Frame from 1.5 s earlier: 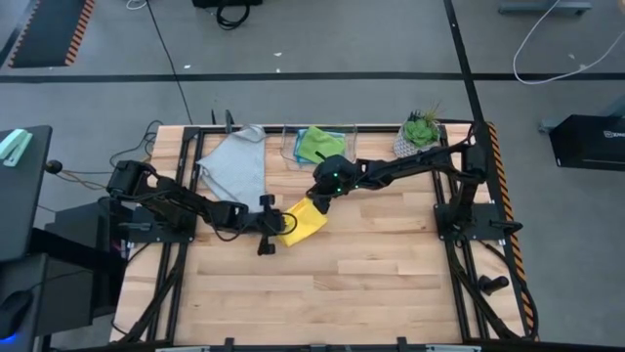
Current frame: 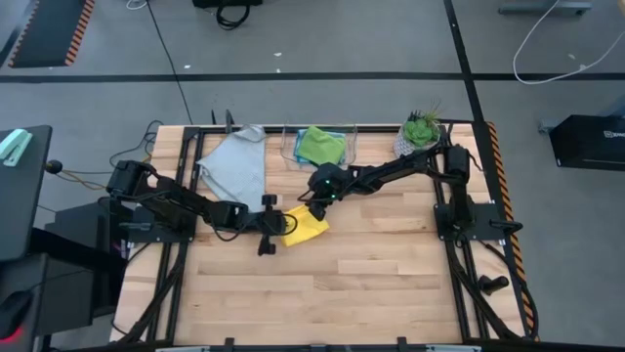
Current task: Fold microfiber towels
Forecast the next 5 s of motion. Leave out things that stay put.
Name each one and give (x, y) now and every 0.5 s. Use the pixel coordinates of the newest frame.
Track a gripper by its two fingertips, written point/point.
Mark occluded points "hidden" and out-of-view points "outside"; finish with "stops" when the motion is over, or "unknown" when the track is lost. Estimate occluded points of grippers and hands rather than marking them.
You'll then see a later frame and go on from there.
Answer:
robot's left gripper: (288, 224)/(288, 224) (282, 219)/(282, 220) (280, 216)/(281, 221) (280, 207)/(282, 222) (297, 225)/(297, 226) (297, 225)/(297, 226) (299, 223)/(299, 224) (300, 219)/(300, 219) (292, 210)/(292, 210) (288, 210)/(288, 211) (282, 231)/(282, 237)
robot's right gripper: (306, 205)/(306, 204) (311, 209)/(311, 208) (312, 211)/(312, 211) (313, 212)/(313, 211) (313, 213)/(313, 212) (323, 194)/(328, 185) (306, 216)/(307, 215) (311, 218)/(311, 218) stops

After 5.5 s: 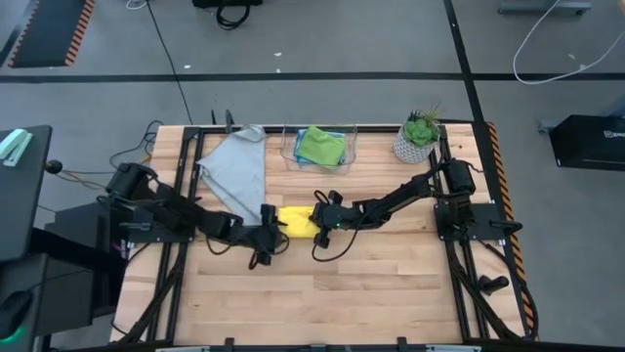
yellow microfiber towel: (301, 222) (301, 221) (301, 221) (305, 219) (308, 218) (310, 215) (311, 210) (318, 151) stops
robot's left gripper: (287, 225)/(286, 240) (286, 224)/(284, 235) (284, 226)/(284, 227) (294, 223)/(294, 224) (296, 222)/(296, 223) (298, 220)/(298, 222) (285, 212)/(286, 221) (272, 206)/(274, 215) stops
robot's right gripper: (310, 219)/(310, 219) (310, 219)/(310, 219) (312, 216)/(313, 212) (309, 235)/(312, 218) (308, 229)/(308, 216) (309, 221)/(310, 211) (310, 210)/(310, 208) (318, 152)/(318, 151) (314, 143)/(315, 143) (316, 150)/(316, 149) (317, 147)/(320, 139)

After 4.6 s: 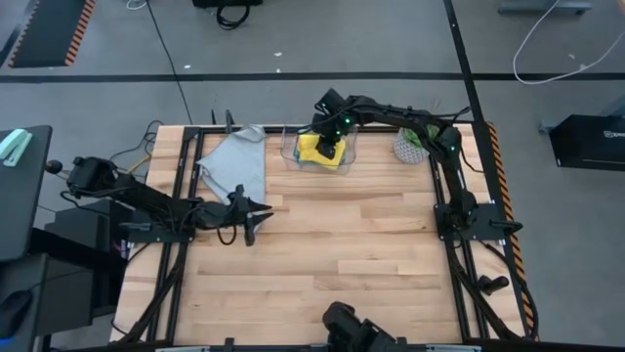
robot's left gripper: (272, 207)/(274, 213) (272, 208)/(274, 213) (272, 208)/(274, 213) (272, 208)/(273, 213) (272, 209)/(273, 213) (272, 209)/(273, 212) (272, 209)/(273, 212) (272, 210)/(273, 212) (272, 210)/(273, 212) (273, 215)/(273, 216) (276, 226)/(276, 227)
robot's right gripper: (316, 150)/(316, 148) (317, 146)/(320, 137) (316, 127)/(321, 116) (316, 140)/(316, 139) (322, 140)/(322, 140) (316, 134)/(317, 132) (313, 141)/(313, 140) (328, 139)/(328, 138) (334, 132)/(334, 132) (337, 167)/(337, 166) (339, 199)/(339, 198)

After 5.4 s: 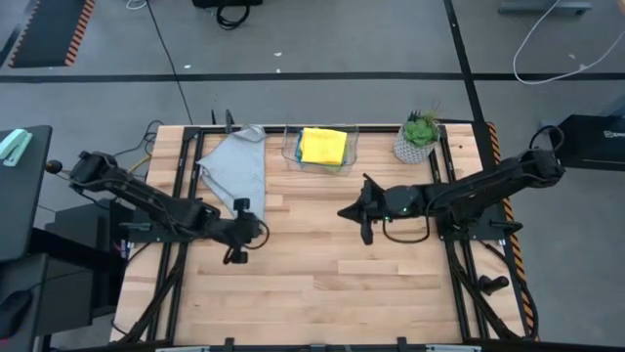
gray microfiber towel: (237, 174) (237, 174) (237, 174) (237, 174) (240, 183) (246, 224) (246, 238) (247, 239) (247, 239) (254, 238) (260, 236)
robot's left gripper: (263, 231)/(263, 232) (247, 227)/(248, 239) (246, 229)/(247, 243) (250, 223)/(250, 233) (253, 241)/(253, 242) (252, 298)/(252, 298) (241, 282)/(239, 295) (213, 235)/(212, 242) (214, 224)/(210, 237) (217, 221)/(215, 225) (259, 219)/(259, 220)
robot's right gripper: (338, 212)/(338, 212) (335, 217)/(335, 216) (335, 219)/(335, 218) (335, 223)/(335, 223) (336, 229)/(336, 228) (336, 229)/(336, 229) (339, 238)/(339, 238) (341, 243)/(341, 243) (339, 237)/(339, 237) (336, 231)/(336, 231) (336, 230)/(336, 230)

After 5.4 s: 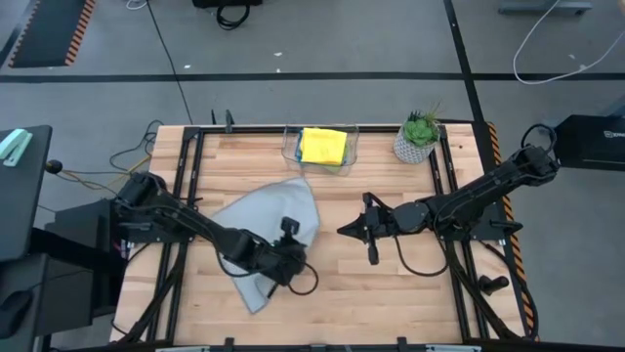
gray microfiber towel: (266, 236) (276, 255) (280, 260) (282, 261) (284, 262) stops
robot's left gripper: (304, 244)/(304, 244) (326, 276)/(325, 283) (295, 294)/(292, 306) (270, 266)/(270, 267) (257, 223)/(257, 224) (251, 219)/(251, 219) (249, 221)/(249, 222) (258, 233)/(258, 234) (248, 210)/(250, 218) (243, 213)/(246, 223) (250, 210)/(250, 211)
robot's right gripper: (337, 232)/(337, 232) (346, 239)/(346, 239) (344, 242)/(344, 241) (333, 219)/(333, 219) (333, 207)/(333, 207) (348, 209)/(348, 209) (349, 196)/(350, 196) (345, 201)/(345, 201) (341, 210)/(341, 210) stops

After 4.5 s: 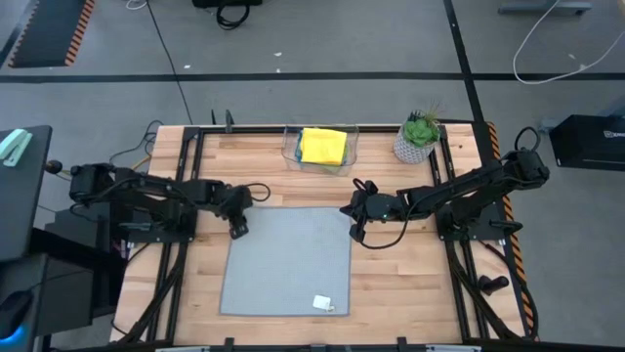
robot's left gripper: (243, 213)/(246, 223) (250, 210)/(250, 211) (255, 245)/(255, 254) (252, 231)/(253, 246) (251, 234)/(252, 243) (255, 237)/(256, 246) (257, 238)/(257, 239) (247, 197)/(248, 198) (246, 196)/(250, 208) (243, 266)/(242, 270) (234, 284)/(231, 294)
robot's right gripper: (340, 210)/(340, 210) (341, 210)/(341, 210) (340, 210)/(341, 210) (340, 210)/(341, 210) (340, 212)/(340, 211) (340, 212)/(340, 211) (340, 213)/(340, 213) (340, 213)/(340, 213) (340, 228)/(340, 228) (337, 288)/(337, 287) (344, 322)/(342, 310)

